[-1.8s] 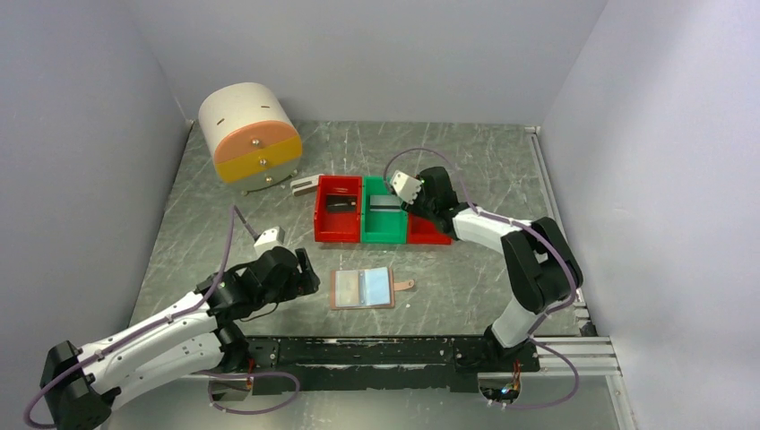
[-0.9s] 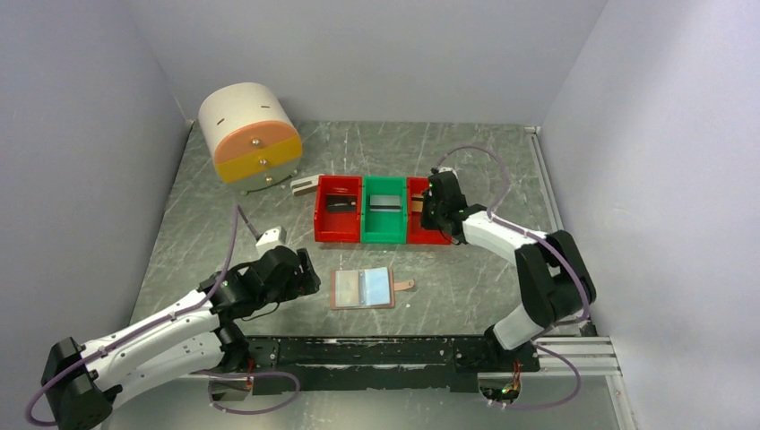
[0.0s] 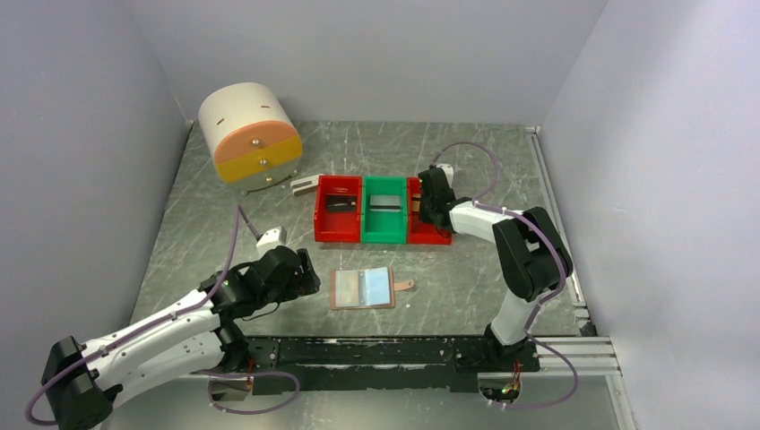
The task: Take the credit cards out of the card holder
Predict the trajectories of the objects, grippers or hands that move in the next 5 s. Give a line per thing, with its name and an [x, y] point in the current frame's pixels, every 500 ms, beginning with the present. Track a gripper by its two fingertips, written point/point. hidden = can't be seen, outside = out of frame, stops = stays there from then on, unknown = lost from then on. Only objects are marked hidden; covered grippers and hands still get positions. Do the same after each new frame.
robot's left gripper: [288, 288]/[319, 280] [288, 290]/[319, 282] [288, 290]/[319, 282] [286, 274]/[318, 264] [286, 271]/[319, 262] [284, 278]/[316, 266] [282, 279]/[313, 266] [282, 279]/[313, 266] [282, 280]/[312, 267] [290, 285]/[321, 274] [302, 285]/[333, 277]
robot's right gripper: [425, 214]/[428, 215] [426, 212]/[430, 213] [419, 200]/[432, 202] [431, 214]/[462, 224] [385, 264]/[411, 266] [358, 290]/[383, 286] [343, 287]/[366, 282] [340, 288]/[363, 283] [344, 285]/[357, 283] [352, 283]/[355, 283] [358, 282]/[358, 282]

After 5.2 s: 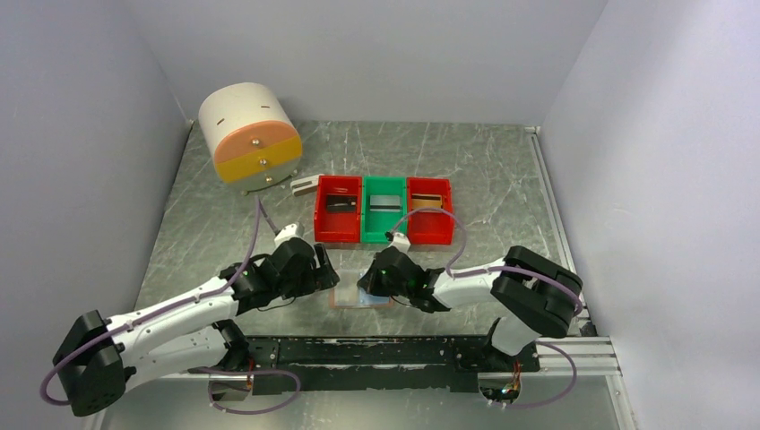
robot's left gripper: [308, 286]/[338, 278] [315, 286]/[344, 278] [287, 284]/[318, 270] [281, 285]/[312, 270] [281, 287]/[312, 272] [290, 284]/[321, 272] [324, 281]/[351, 273] [341, 285]/[354, 280] [341, 291]/[351, 286] [351, 291]/[356, 290] [365, 289]/[372, 288]
robot's right gripper: [360, 283]/[360, 283] [358, 283]/[360, 283] [338, 284]/[359, 281] [338, 287]/[361, 282] [340, 285]/[359, 281] [345, 280]/[359, 280] [348, 278]/[359, 280] [350, 277]/[361, 280] [350, 277]/[361, 280] [349, 278]/[364, 281] [367, 266]/[388, 271]

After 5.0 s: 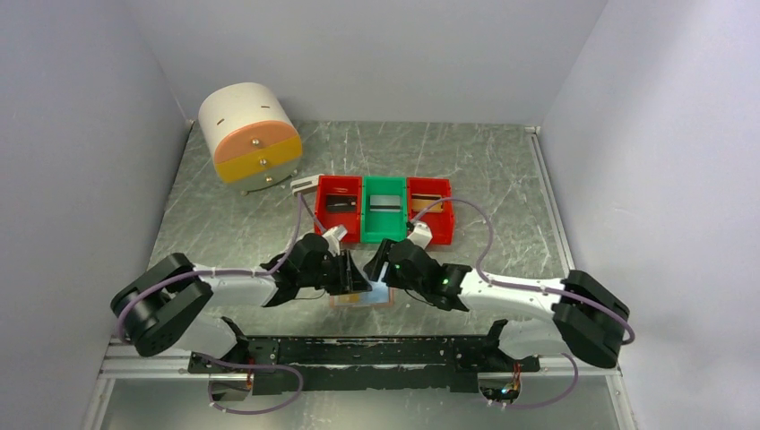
robot's left gripper: [364, 289]/[371, 288] [375, 294]/[387, 293] [342, 274]/[361, 272] [320, 282]/[338, 277] [326, 282]/[340, 279] [334, 287]/[345, 285] [335, 292]/[341, 291] stops
robot's right gripper: [366, 267]/[387, 272] [381, 266]/[401, 272] [375, 268]/[392, 272] [351, 278]/[363, 279] [350, 284]/[359, 284] [354, 285]/[360, 286] [354, 286]/[359, 287] [354, 286]/[359, 287] [354, 287]/[357, 288] [360, 286]/[360, 286] [363, 286]/[363, 286]

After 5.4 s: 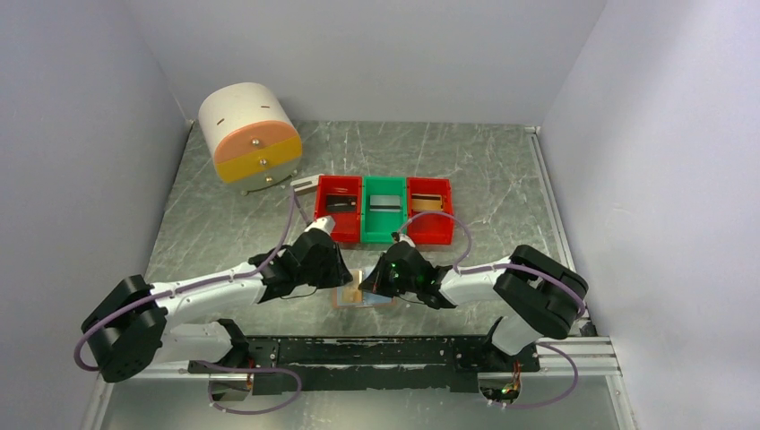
gold credit card: [350, 287] [353, 286] [355, 285] [357, 285] [360, 284] [361, 284] stops

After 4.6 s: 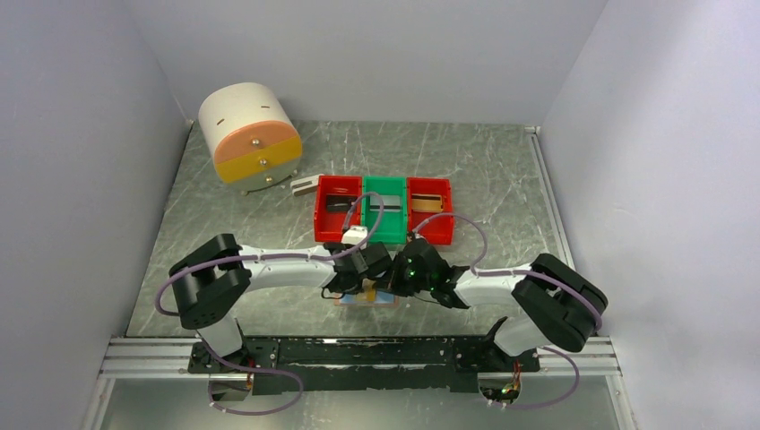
gold credit card: [366, 285] [366, 285] [366, 285] [369, 284] [370, 284] [370, 284] [370, 284] [370, 284] [370, 284] [386, 277] [402, 252]
robot's left gripper: [343, 286]/[348, 286] [344, 285]/[349, 286] [345, 286]/[349, 286] [344, 286]/[350, 287] [347, 281]/[366, 283] [349, 285]/[364, 284] [355, 287]/[364, 287] [355, 291]/[359, 291] [356, 291]/[358, 291] [354, 290]/[359, 290] [333, 273]/[356, 273]
robot's right gripper: [375, 286]/[375, 286] [374, 286]/[375, 287] [370, 285]/[373, 286] [378, 284]/[379, 285] [377, 285]/[378, 285] [377, 285]/[378, 285] [378, 282]/[381, 284] [373, 279]/[380, 283] [374, 284]/[376, 285] [390, 277]/[390, 277] [405, 253]/[406, 253]

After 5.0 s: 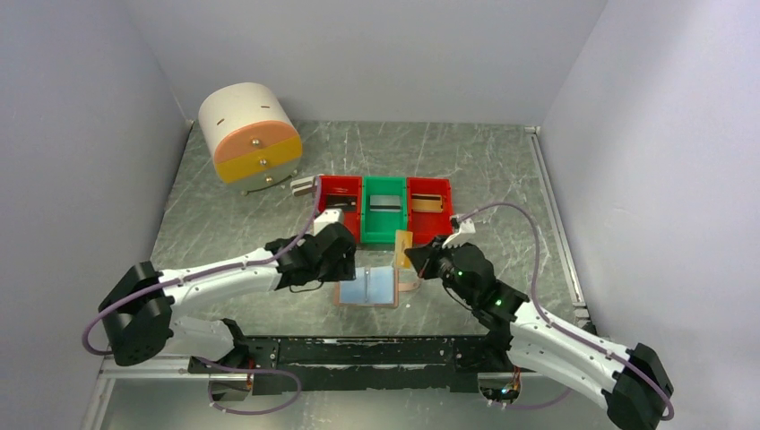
gold credit card: [404, 249] hidden hidden hidden hidden hidden hidden hidden [427, 203] stops
robot's left gripper: [330, 270]/[354, 270] [291, 253]/[322, 245] [289, 261]/[321, 254] [289, 262]/[321, 255] [288, 264]/[320, 256] [288, 266]/[320, 259] [291, 270]/[323, 263] [295, 272]/[325, 265] stops
robot's right gripper: [407, 249]/[408, 249] [422, 207]/[423, 207] [430, 201]/[430, 201] [430, 205]/[430, 205] [426, 194]/[426, 194] [426, 202]/[428, 195] [431, 205]/[434, 197] [427, 180]/[430, 179] [423, 226]/[425, 226] [423, 218]/[424, 218] [425, 212]/[427, 213]

